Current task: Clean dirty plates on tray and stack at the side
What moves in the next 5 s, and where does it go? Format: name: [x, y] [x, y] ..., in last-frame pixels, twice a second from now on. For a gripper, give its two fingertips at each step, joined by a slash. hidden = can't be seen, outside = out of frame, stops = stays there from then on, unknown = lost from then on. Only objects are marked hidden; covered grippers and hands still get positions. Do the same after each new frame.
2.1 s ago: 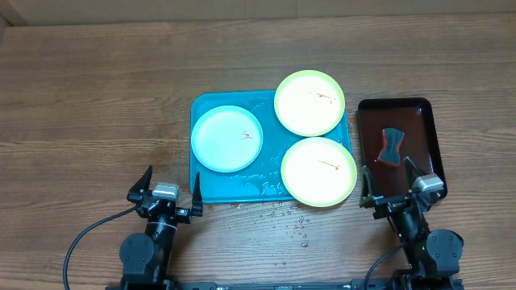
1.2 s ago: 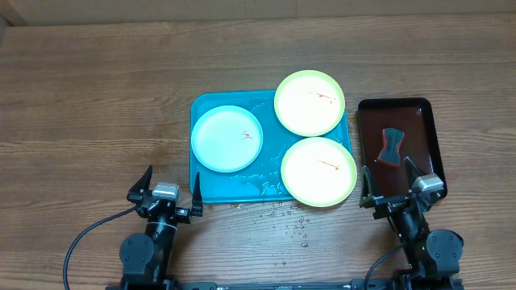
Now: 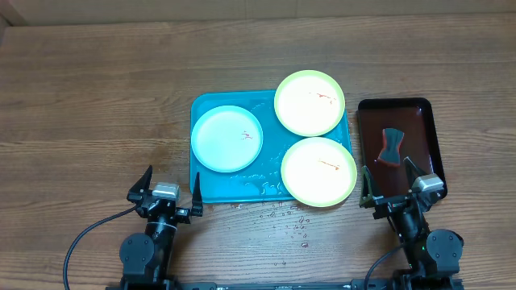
light blue plate: [227, 139] [227, 139] [227, 139] [227, 139] [227, 139] [227, 139] [228, 138] [231, 136] [244, 134] stops
robot's left gripper: [153, 167]/[196, 173] [153, 167]/[196, 173] [159, 164]/[202, 175] [159, 130]/[203, 146] [183, 116]/[219, 124] [182, 139]/[202, 133] [193, 153]/[204, 150] [199, 150]/[209, 147] [206, 144]/[221, 142] [208, 137]/[220, 135] [211, 132]/[211, 132]
robot's right gripper: [365, 166]/[405, 159] [365, 166]/[405, 159] [360, 168]/[399, 158] [371, 143]/[413, 137] [363, 121]/[403, 124] [351, 124]/[388, 129] stops

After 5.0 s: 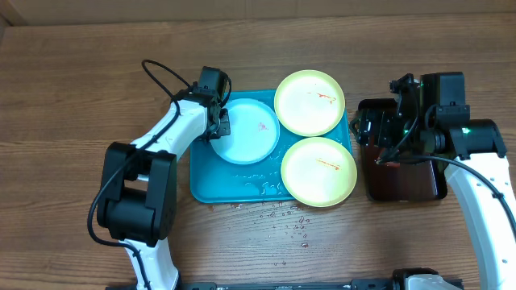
red and dark sponge: [391, 147] [391, 147] [391, 147] [391, 147] [393, 138] [395, 128] [375, 117] [281, 114] [262, 138] [250, 134] [251, 139]
robot's right gripper: [352, 125]/[388, 131] [371, 129]/[403, 141] [390, 130]/[413, 141] [389, 141]/[399, 144] [389, 146]/[398, 149] [394, 153]/[394, 153] [385, 104]/[385, 104] [269, 110]/[269, 110] [263, 133]/[263, 133] [246, 128]/[246, 128] [257, 138]/[258, 138]

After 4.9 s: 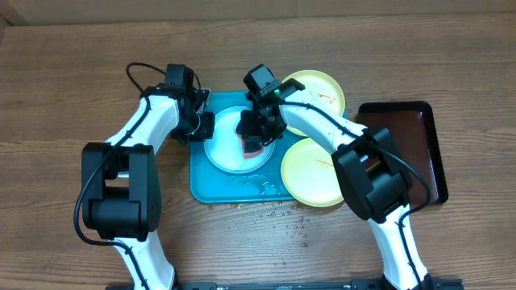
light blue plate: [239, 139] [240, 135] [240, 134] [240, 134] [238, 137] [237, 139] [238, 139] [239, 139] [221, 108] [216, 99] [212, 91]
red and dark sponge: [251, 142] [254, 129] [247, 139] [253, 135] [248, 136] [253, 129] [276, 106] [276, 109] [287, 100] [300, 95] [310, 90]
robot's left gripper: [206, 135]/[207, 135] [207, 133]/[207, 133] [207, 133]/[207, 133] [206, 132]/[207, 132] [205, 133]/[205, 133] [205, 133]/[205, 133] [202, 142]/[209, 142] [206, 141]/[207, 141] [183, 104]/[183, 104] [188, 97]/[188, 97] [190, 89]/[190, 90]
robot's right gripper: [252, 139]/[252, 140] [265, 120]/[265, 120] [233, 135]/[233, 135] [262, 128]/[262, 128] [239, 130]/[239, 130] [238, 140]/[238, 140] [275, 101]/[275, 101] [275, 104]/[275, 104] [288, 93]/[288, 93] [309, 84]/[309, 84] [310, 86]/[310, 86]

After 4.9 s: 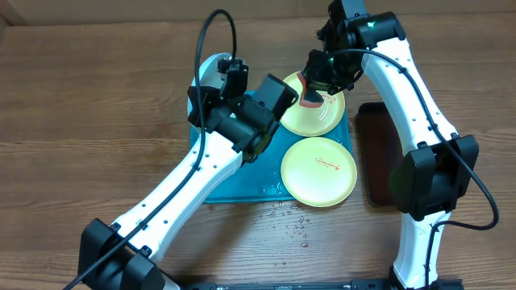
light blue plate: [213, 91] [210, 89] [231, 114] [160, 103] [137, 137] [138, 142] stops
red and dark sponge: [310, 90] [310, 90] [310, 92] [311, 93] [311, 93] [312, 93] [315, 93] [325, 90] [330, 89] stops
robot's left gripper: [190, 91]/[190, 91] [192, 88]/[192, 88] [197, 104]/[197, 104] [117, 120]/[117, 120] [108, 157]/[108, 156] [103, 163]/[112, 154] [129, 122]/[139, 117] [214, 69]/[231, 67] [267, 100]/[283, 98] [276, 120]/[285, 117] [276, 107]/[276, 106]
robot's right gripper: [310, 86]/[310, 86] [310, 86]/[310, 86] [311, 88]/[311, 88] [311, 89]/[311, 89] [311, 89]/[311, 89] [312, 89]/[312, 89] [312, 89]/[312, 89] [330, 85]/[330, 85] stops

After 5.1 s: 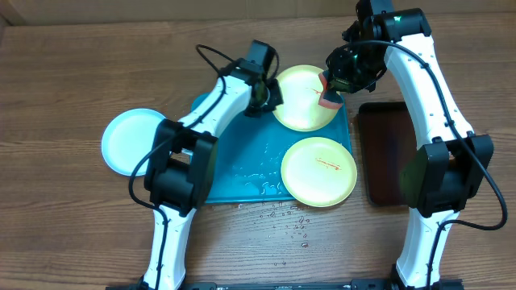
yellow plate: [305, 98] [267, 113] [258, 126] [258, 126] [261, 129] [254, 126] [252, 125] stops
red and dark sponge: [330, 91] [330, 92] [331, 93] [331, 93] [313, 93] [284, 111] [277, 125] [255, 134] [256, 129] [269, 125] [265, 130]
robot's left gripper: [271, 104]/[271, 104] [233, 113]/[233, 113] [218, 113]/[230, 116] [224, 141]/[231, 140] [228, 134]/[228, 134] [219, 131]/[219, 131] [219, 131]/[219, 131] [218, 130]/[218, 130] [219, 129]/[219, 129] [221, 129]/[221, 129] [216, 125]/[217, 125]
robot's right gripper: [330, 87]/[330, 87] [330, 87]/[330, 87] [331, 89]/[331, 89] [331, 89]/[331, 89] [315, 87]/[315, 87] [278, 107]/[278, 107] [278, 121]/[278, 121] [252, 131]/[252, 131] [247, 130]/[248, 130] [279, 116]/[279, 116] [268, 126]/[268, 126]

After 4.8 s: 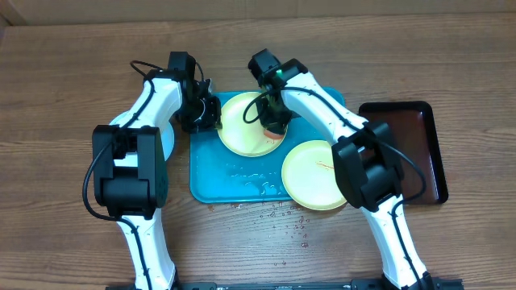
yellow plate: [252, 124] [245, 125] [248, 122] [249, 121] [250, 120] [250, 120] [249, 120] [249, 121] [245, 121] [240, 118] [229, 106]
red and dark sponge: [274, 126] [252, 135] [248, 138] [258, 123] [260, 112] [242, 131] [258, 120] [267, 111] [272, 117] [284, 115] [317, 87]
robot's left gripper: [220, 126]/[220, 126] [214, 123]/[214, 123] [216, 123]/[216, 123] [218, 123]/[218, 123] [218, 123]/[218, 123] [217, 123]/[217, 123] [217, 124]/[218, 124] [216, 125]/[217, 125] [216, 125]/[216, 125] [205, 120]/[205, 120] [194, 103]/[194, 103]
robot's right gripper: [276, 121]/[276, 121] [247, 132]/[247, 132] [248, 135]/[248, 135] [280, 113]/[280, 113] [250, 108]/[250, 108] [244, 136]/[244, 136] [276, 121]/[276, 121] [259, 106]/[259, 106] [242, 141]/[242, 141] [283, 103]/[284, 103] [317, 79]/[317, 79]

